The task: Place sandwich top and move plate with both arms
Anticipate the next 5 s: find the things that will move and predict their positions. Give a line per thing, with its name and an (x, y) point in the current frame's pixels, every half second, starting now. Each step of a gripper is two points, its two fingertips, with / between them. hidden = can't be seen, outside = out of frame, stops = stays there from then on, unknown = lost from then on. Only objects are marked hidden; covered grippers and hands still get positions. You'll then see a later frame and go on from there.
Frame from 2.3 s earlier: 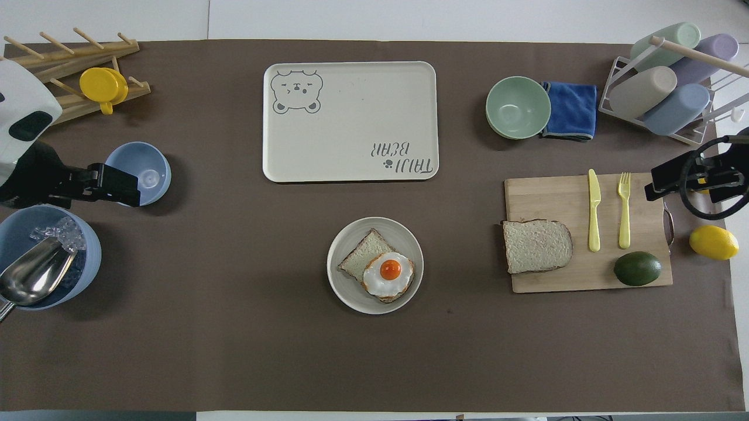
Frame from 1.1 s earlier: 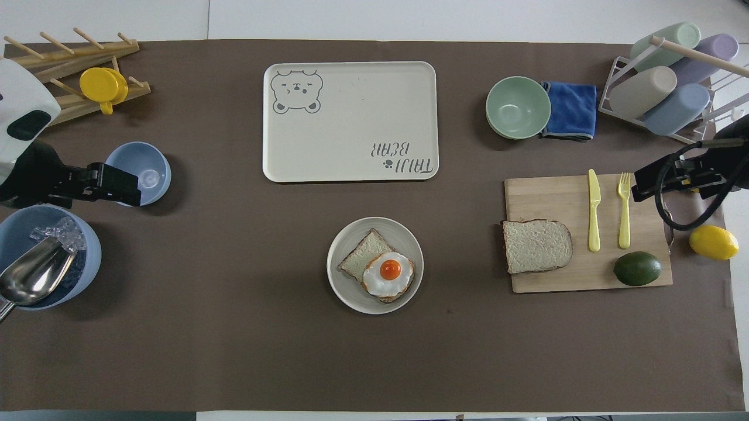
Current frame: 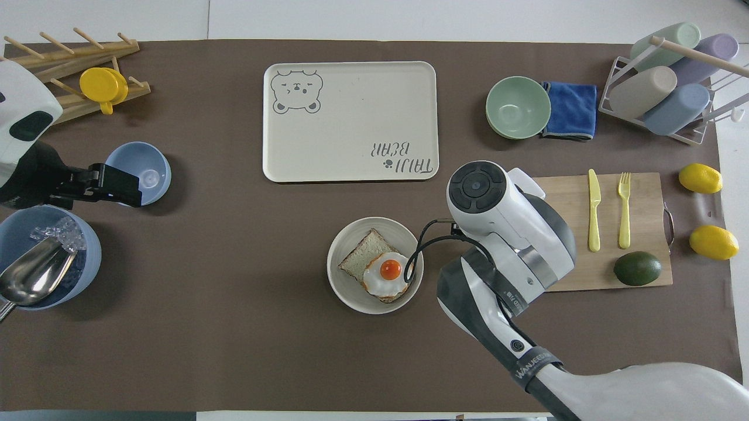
plain bread slice: hidden (537, 246) hidden hidden hidden hidden (403, 262) hidden hidden hidden hidden
robot's left gripper: (134, 197)/(69, 201) (134, 197)/(69, 201) (133, 197)/(69, 201) (128, 196)/(63, 201) (125, 196)/(60, 201) (126, 197)/(62, 202) (123, 196)/(59, 203) (122, 200)/(60, 207) stops
robot's right gripper: (518, 239)/(473, 236) (523, 245)/(480, 244) (532, 245)/(494, 244) (521, 242)/(508, 242) (525, 227)/(521, 227) (479, 239)/(475, 239) (397, 259)/(393, 259) (378, 249)/(374, 248) (376, 247)/(372, 246) (369, 250)/(365, 249) (380, 252)/(344, 245)

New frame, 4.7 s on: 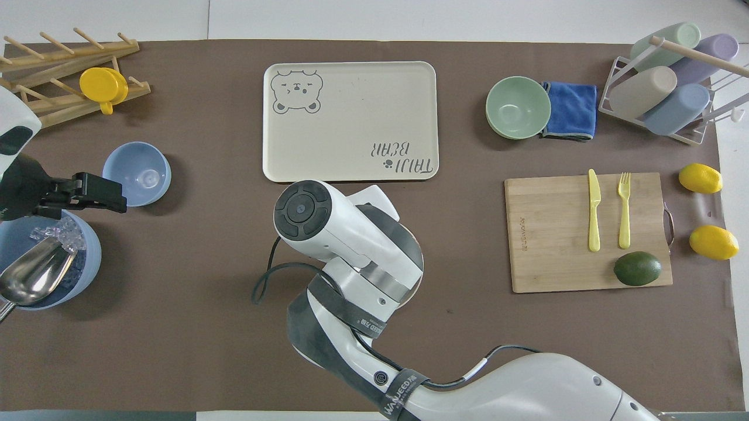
plain bread slice: hidden hidden (380, 257) (380, 257) (380, 257) (380, 257) (380, 257) (380, 256) (379, 250) (372, 232) (360, 197)
round white plate: (374, 265) hidden (374, 265) (374, 265) (374, 265) (374, 265) (374, 265) (374, 265) (374, 261) (369, 244) (358, 212)
bread slice with fried egg: hidden hidden (376, 265) (376, 265) (376, 265) (376, 265) (376, 265) (376, 265) (376, 261) (371, 245) (362, 212)
robot's left gripper: (119, 204)/(57, 212) (123, 202)/(63, 210) (167, 225)/(113, 231) (252, 234)/(205, 236) (321, 245)/(280, 245) (338, 249)/(299, 249) (343, 252)/(309, 252) (337, 253)/(320, 253) (330, 254)/(329, 254) (327, 247)/(325, 247) (307, 211)/(306, 211)
robot's right gripper: (372, 252)/(356, 249) (384, 252)/(340, 243) (435, 212)/(385, 202) (542, 191)/(484, 183) (675, 213)/(606, 211) (717, 227)/(651, 225) (742, 234)/(675, 234) (740, 234)/(676, 235) (745, 234)/(681, 235) (745, 233)/(680, 234) outside/(685, 210)

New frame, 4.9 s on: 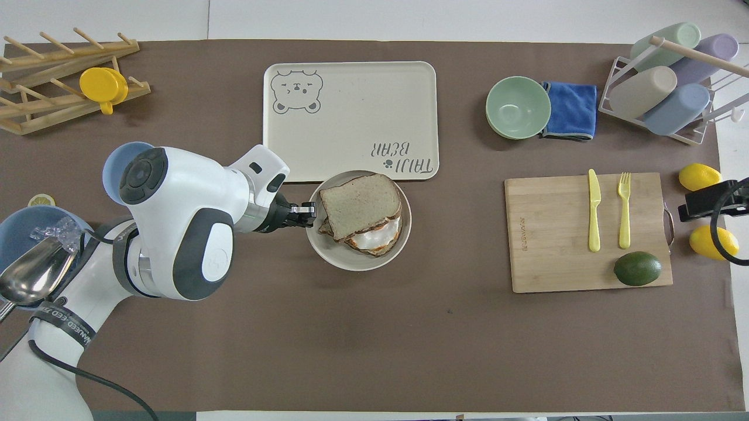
plain bread slice: (360, 206) (360, 155) (357, 123) (353, 111) stops
round white plate: (358, 221) (359, 171) (359, 138) (355, 124) stops
bread slice with fried egg: (362, 221) (363, 170) (363, 137) (359, 124) stops
robot's left gripper: (310, 218)/(308, 218) (307, 173)/(305, 173) (314, 143)/(313, 144) (311, 132)/(310, 133) (310, 133)/(308, 134) (318, 129)/(294, 140) (302, 126)/(265, 141) (244, 125)/(200, 137) (188, 137)/(133, 149) (118, 187)/(55, 197) (132, 197)/(70, 196)

